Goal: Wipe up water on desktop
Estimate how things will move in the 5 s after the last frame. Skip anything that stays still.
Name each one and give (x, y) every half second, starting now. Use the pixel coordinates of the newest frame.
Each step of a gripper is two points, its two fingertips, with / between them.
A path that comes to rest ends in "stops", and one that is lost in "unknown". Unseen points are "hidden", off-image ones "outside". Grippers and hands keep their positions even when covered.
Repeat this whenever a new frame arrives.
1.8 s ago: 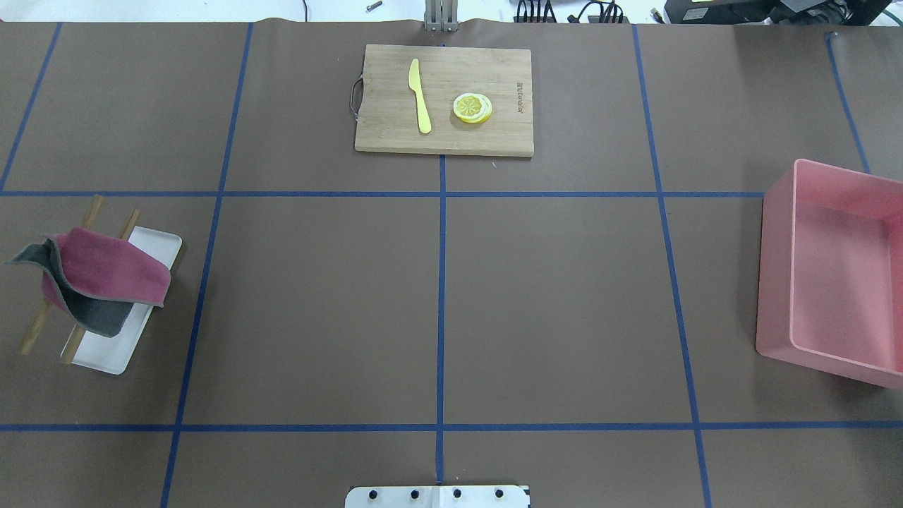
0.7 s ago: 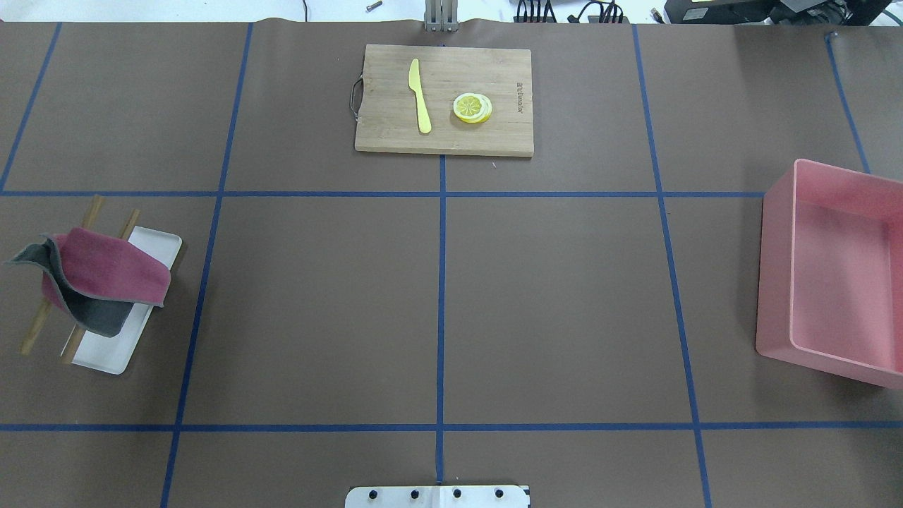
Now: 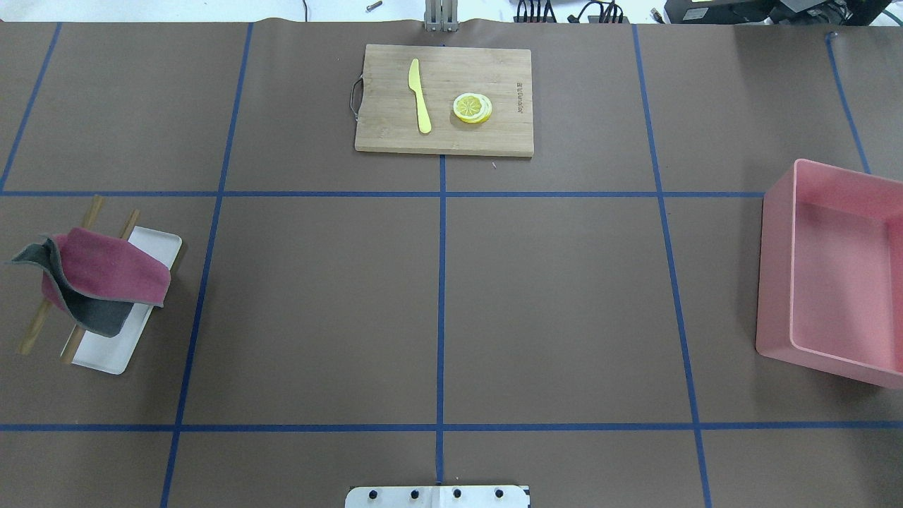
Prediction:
pink and grey cloth: (96, 278) (96, 278) (96, 278) (101, 279) (106, 279) (106, 258) (102, 222) (115, 189) (201, 156) (303, 175) (351, 207)
robot's left gripper: outside outside outside/(35, 230) (53, 252)/(88, 260) (73, 260)/(81, 262) (57, 244)/(60, 245) (47, 218)/(50, 218) (88, 156)/(90, 154) (160, 120)/(162, 117) (264, 144)/(266, 140) (324, 188)/(327, 185)
robot's right gripper: outside outside (902, 233)/outside (901, 234)/outside (900, 234)/outside (899, 233)/outside (869, 220)/outside (678, 195)/(737, 191) (471, 252)/(531, 231) (377, 269)/(436, 238) (368, 261)/(419, 232)

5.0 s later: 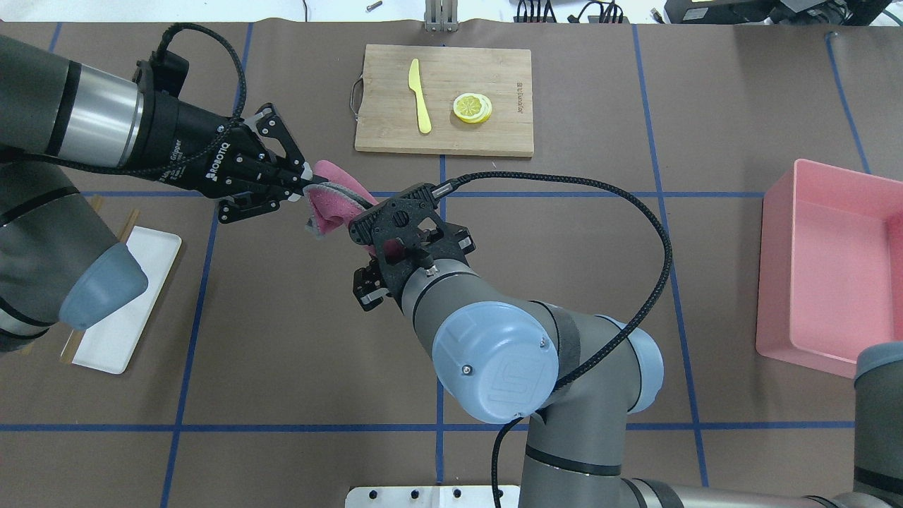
pink and grey cloth: (353, 209) (358, 265) (406, 247) (530, 234) (581, 256) (632, 277) (616, 276) (598, 274) (584, 271) (752, 236) (865, 263)
robot's left gripper: (325, 189)/(327, 185) (294, 197)/(310, 174) (132, 168)/(167, 142) outside/(8, 148) outside outside stops
robot's right gripper: (369, 260)/(418, 232) (409, 238)/(412, 236) (453, 210)/(455, 209) (552, 192)/(553, 191) (646, 236)/(647, 235) (655, 260)/(656, 260) (502, 253)/(503, 253) (466, 265)/(467, 265) (637, 282)/(638, 282) (816, 223)/(818, 223) outside

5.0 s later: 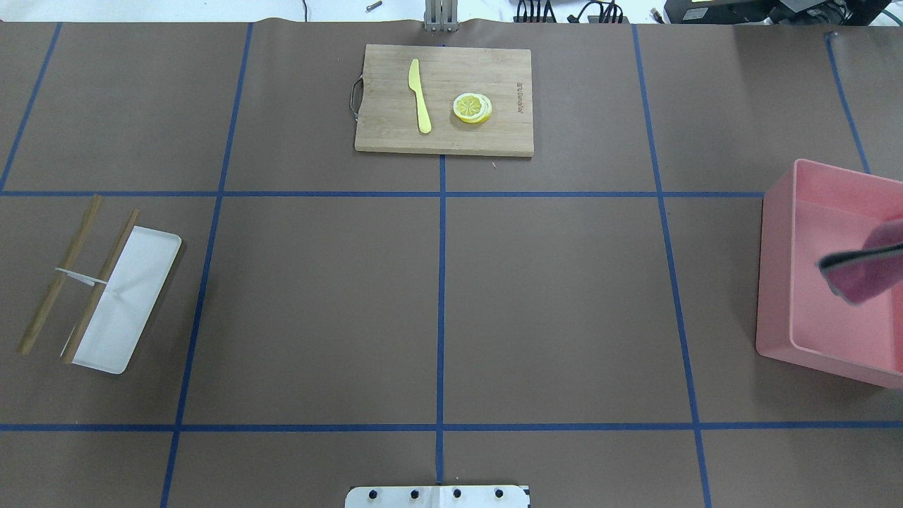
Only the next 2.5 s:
pink and grey cloth: (871, 264) (848, 309) stops

